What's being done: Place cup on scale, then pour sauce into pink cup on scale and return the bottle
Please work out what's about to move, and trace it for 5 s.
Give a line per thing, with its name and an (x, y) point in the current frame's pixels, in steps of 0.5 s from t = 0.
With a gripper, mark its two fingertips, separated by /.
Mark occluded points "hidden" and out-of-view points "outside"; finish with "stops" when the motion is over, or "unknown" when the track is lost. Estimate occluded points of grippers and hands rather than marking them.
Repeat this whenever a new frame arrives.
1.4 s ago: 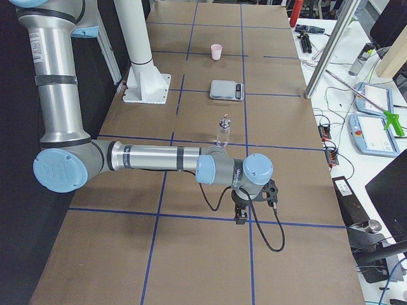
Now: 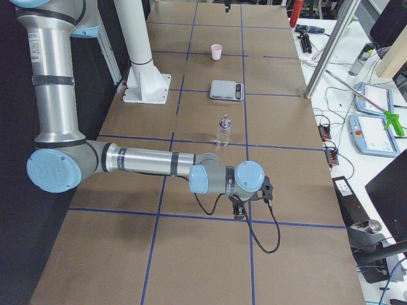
pink cup: (216, 52) (216, 52) (216, 52) (216, 52) (216, 51) (216, 52) (217, 61) (219, 69) (222, 74) (225, 78) (224, 80)
robot's left gripper: (229, 11)/(227, 14) (221, 30)/(220, 34) (219, 39)/(218, 44) (218, 43)/(218, 48) (217, 47)/(216, 51) (216, 47)/(216, 48) (217, 48)/(217, 48) (218, 65)/(218, 65) (224, 72)/(224, 72) (224, 75)/(224, 75) (223, 77)/(223, 77)

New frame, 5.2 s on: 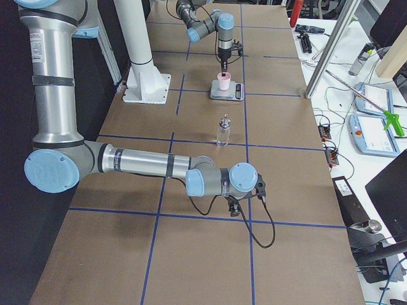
robot's left gripper: (224, 77)/(224, 77) (224, 77)/(224, 78) (224, 75)/(225, 78) (226, 55)/(226, 59) (226, 46)/(226, 49) (229, 44)/(229, 46) stops
robot's right gripper: (227, 187)/(231, 209) (227, 187)/(231, 209) (227, 187)/(231, 208) (225, 178)/(230, 198) (213, 163)/(220, 182) (208, 149)/(212, 167) (211, 136)/(214, 154) (209, 127)/(212, 143) (206, 124)/(209, 138) (207, 124)/(210, 136) (213, 122)/(216, 134)

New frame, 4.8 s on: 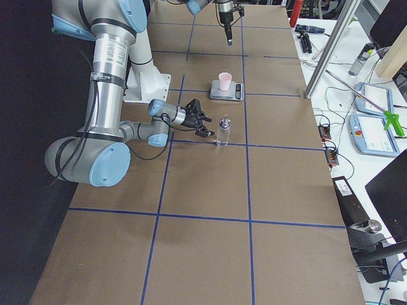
clear glass sauce bottle: (223, 132) (223, 132) (223, 132) (223, 132) (223, 132) (223, 132) (223, 131) (224, 128) (224, 125) (226, 115) (226, 103)
robot's right gripper: (211, 122)/(214, 134) (215, 121)/(217, 134) (217, 124)/(217, 137) (218, 126)/(219, 139) (220, 127)/(221, 141) (224, 128)/(225, 141) (227, 129)/(227, 143) (228, 131)/(228, 140) (229, 127)/(230, 136) (230, 117)/(230, 126) (231, 106)/(232, 112)

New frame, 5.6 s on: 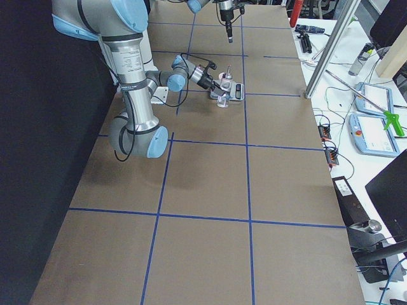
robot's left gripper: (231, 41)/(231, 44) (233, 36)/(233, 39) (234, 33)/(234, 37) stops
robot's right gripper: (229, 95)/(230, 98) (227, 96)/(229, 96) (226, 97)/(229, 95) (226, 96)/(230, 93) (226, 99)/(230, 94) (226, 100)/(231, 94) (229, 98)/(235, 90) (231, 96)/(236, 87) (232, 95)/(237, 86) stops

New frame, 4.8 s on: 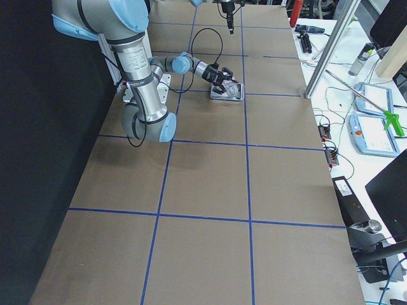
clear glass sauce bottle: (230, 86) (229, 87) (227, 87) (225, 88) (225, 91) (226, 95) (225, 103) (225, 115) (225, 119) (225, 122) (224, 125)
robot's right gripper: (233, 93)/(238, 84) (233, 94)/(237, 85) (230, 95)/(234, 88) (228, 95)/(232, 92) (228, 95)/(231, 96) (229, 97)/(231, 103) (229, 105)/(230, 112) (228, 115)/(229, 123) (228, 121)/(228, 130) (228, 122)/(228, 131) (228, 126)/(228, 134)

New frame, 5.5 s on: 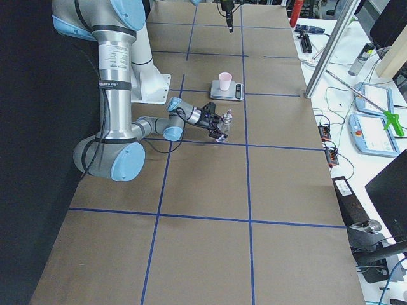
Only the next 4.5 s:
robot's left gripper: (232, 30)/(232, 34) (232, 30)/(232, 34) (232, 30)/(232, 34) (232, 30)/(232, 34) (232, 30)/(232, 34) (232, 30)/(232, 33) (232, 30)/(231, 33) (232, 30)/(231, 34) (234, 30)/(233, 34) (245, 19)/(243, 24)
robot's right gripper: (228, 128)/(227, 137) (227, 128)/(227, 138) (227, 127)/(226, 139) (223, 124)/(223, 137) (217, 126)/(217, 138) (211, 128)/(212, 140) (203, 135)/(204, 148) (199, 147)/(201, 161) (215, 166)/(219, 184) (233, 175)/(238, 195)

